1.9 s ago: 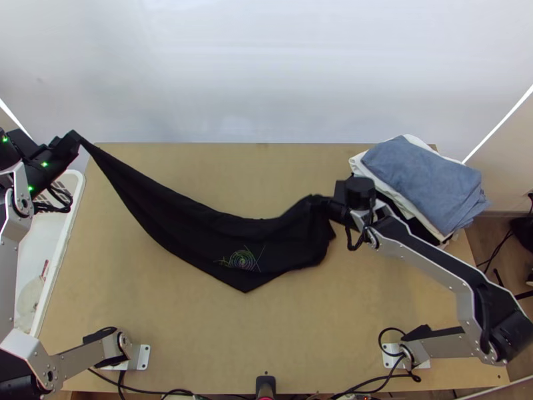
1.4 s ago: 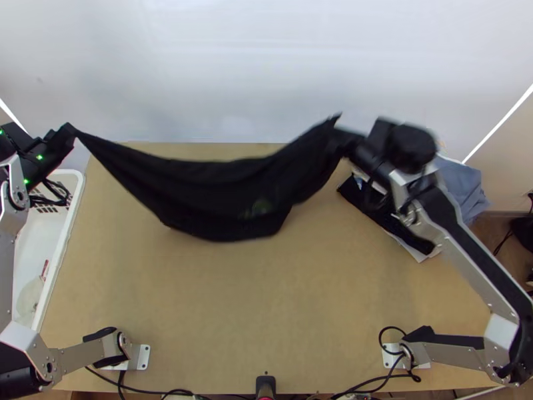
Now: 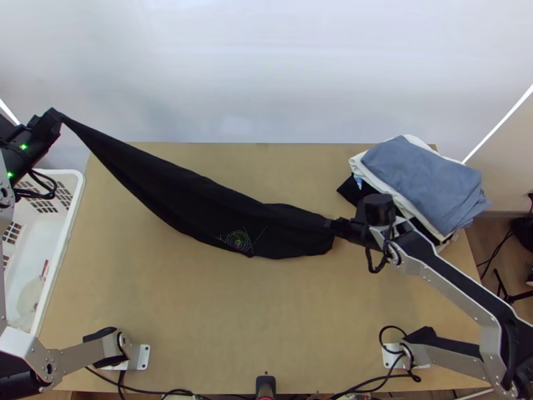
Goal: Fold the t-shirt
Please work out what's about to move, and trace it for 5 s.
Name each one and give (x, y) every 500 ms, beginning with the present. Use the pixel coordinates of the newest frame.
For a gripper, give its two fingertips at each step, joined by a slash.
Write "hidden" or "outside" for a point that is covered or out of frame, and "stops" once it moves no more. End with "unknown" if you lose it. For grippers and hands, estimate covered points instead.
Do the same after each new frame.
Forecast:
black t-shirt: (208, 208) (209, 208) (210, 208) (210, 208) (210, 208) (210, 208) (211, 207) (219, 199) (228, 170) (232, 122) (250, 122)
robot's left gripper: (66, 118)/(66, 118) (71, 120)/(71, 120) (73, 119)/(73, 119) (73, 119)/(73, 119) (73, 119)/(73, 119) (74, 118)/(74, 118) (72, 114)/(72, 114) (76, 116)/(76, 116) (73, 92)/(73, 92) (16, 36)/(16, 36) outside
robot's right gripper: (328, 225)/(329, 226) (329, 231)/(341, 229) (330, 256)/(339, 244) (332, 265)/(337, 250) (329, 250)/(334, 236) (322, 239)/(327, 226) (326, 226)/(326, 226) (328, 170)/(328, 170) (337, 99)/(337, 99) (416, 3)/(416, 3) outside

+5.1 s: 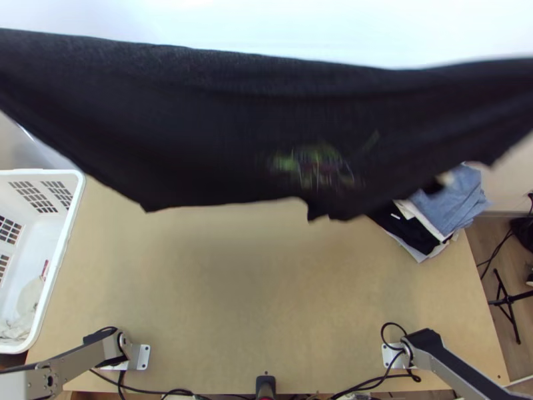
black t-shirt: (254, 125) (253, 226) (243, 279) (237, 269) (232, 243) (231, 223) (233, 213) (233, 217) (234, 223) (235, 230) (235, 235)
robot's left gripper: outside outside (44, 172)/(44, 172) (90, 158)/(90, 158) (105, 142)/(105, 142) (105, 136)/(105, 136) (111, 128)/(111, 128) (109, 136)/(109, 136) (113, 150)/(113, 150) (118, 172)/(118, 172) (115, 190)/(115, 190)
robot's right gripper: outside outside (408, 207)/(408, 207) (354, 178)/(354, 178) (342, 160)/(342, 160) (355, 141)/(355, 141) (358, 139)/(358, 139) (351, 154)/(351, 154) (351, 162)/(351, 162) (351, 173)/(351, 173) (351, 192)/(351, 192)

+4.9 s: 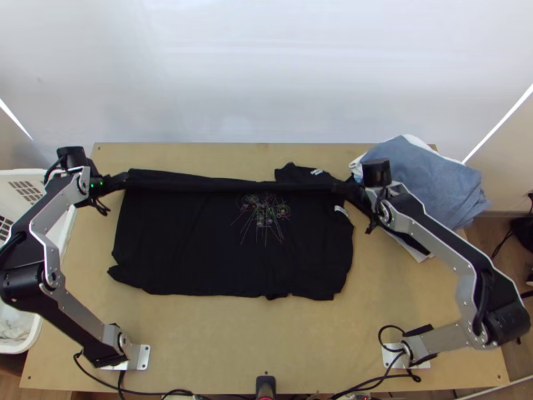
robot's left gripper: (114, 186)/(114, 186) (116, 203)/(132, 198) (93, 195)/(121, 189) (89, 189)/(118, 181) (89, 190)/(117, 181) (81, 224)/(112, 223) (84, 268)/(109, 275) (109, 271)/(127, 278) (114, 264)/(114, 264) (110, 264)/(110, 264) (108, 263)/(108, 263)
robot's right gripper: (352, 188)/(352, 188) (339, 202)/(354, 206) (326, 246)/(356, 250) (332, 283)/(345, 283) (330, 294)/(343, 293) (325, 290)/(326, 290) (323, 288)/(323, 288) (322, 287)/(322, 287) (325, 287)/(325, 287) (327, 282)/(327, 282) (340, 287)/(340, 287)

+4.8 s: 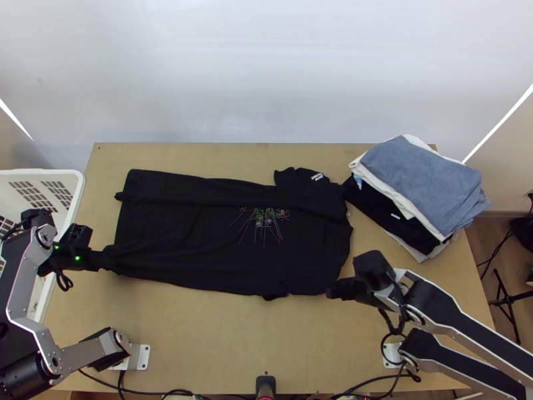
black t-shirt: (235, 233) (236, 231) (236, 229) (243, 218) (242, 210) (240, 204) stops
robot's left gripper: (108, 263)/(108, 263) (107, 261)/(107, 261) (113, 242)/(113, 242) (113, 212)/(113, 212) (119, 193)/(119, 193) (122, 185)/(122, 185) (113, 185)/(134, 181) (97, 191)/(118, 186) (110, 204)/(123, 196) (119, 201)/(131, 193) (137, 199)/(149, 192)
robot's right gripper: (334, 285)/(334, 285) (347, 284)/(347, 284) (337, 267)/(337, 267) (335, 231)/(335, 231) (336, 202)/(336, 202) (335, 178)/(335, 178) (326, 165)/(344, 168) (313, 150)/(339, 151) (286, 158)/(305, 168) (291, 152)/(305, 167) (294, 148)/(307, 163)

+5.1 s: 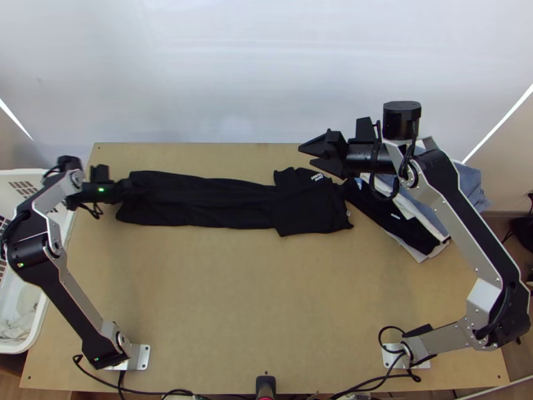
black t-shirt: (239, 202) (214, 202) (216, 200) (218, 198) (222, 198) (230, 204) stops
robot's left gripper: (144, 200)/(155, 194) (119, 196)/(120, 196) (82, 186)/(83, 186) (175, 164)/(177, 164) (228, 177)/(230, 177) (255, 167)/(276, 165) (215, 149)/(234, 142) (198, 145)/(216, 139) (193, 142)/(213, 136) (181, 138)/(200, 131) (168, 138)/(187, 131)
robot's right gripper: (295, 147)/(309, 162) (307, 142)/(320, 158) (310, 147)/(322, 162) (316, 144)/(328, 160) (325, 138)/(335, 154) (318, 144)/(331, 163) (287, 185)/(306, 200) (275, 197)/(295, 204) (270, 200)/(291, 202) (245, 201)/(267, 201) (261, 196)/(284, 197)

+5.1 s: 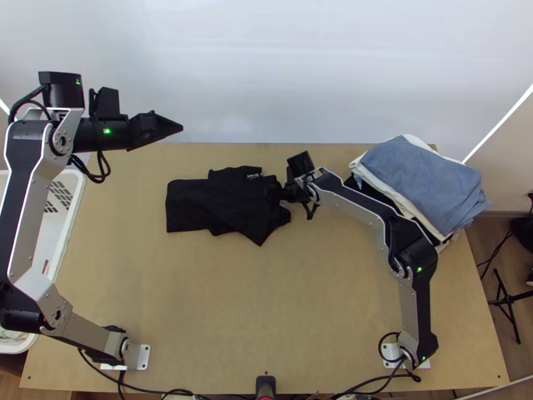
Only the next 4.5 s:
black t-shirt: (230, 204) (231, 203) (239, 189) (297, 127) (365, 104) (401, 105) (421, 125) (424, 132) (418, 136) (413, 141)
robot's left gripper: (170, 138)/(189, 130) (169, 135)/(188, 127) (161, 134)/(180, 125) (166, 135)/(185, 127) (165, 134)/(184, 126) (165, 134)/(184, 126) (166, 132)/(185, 125) (163, 130)/(182, 123) (158, 130)/(177, 122) (155, 129)/(174, 121)
robot's right gripper: (263, 196)/(287, 197) (240, 201)/(264, 201) (252, 171)/(255, 172) (292, 101)/(294, 102) (366, 79)/(368, 81) (413, 78)/(415, 80) (433, 97)/(435, 100) (436, 101)/(438, 103) (423, 88)/(425, 90) (425, 109)/(426, 111)

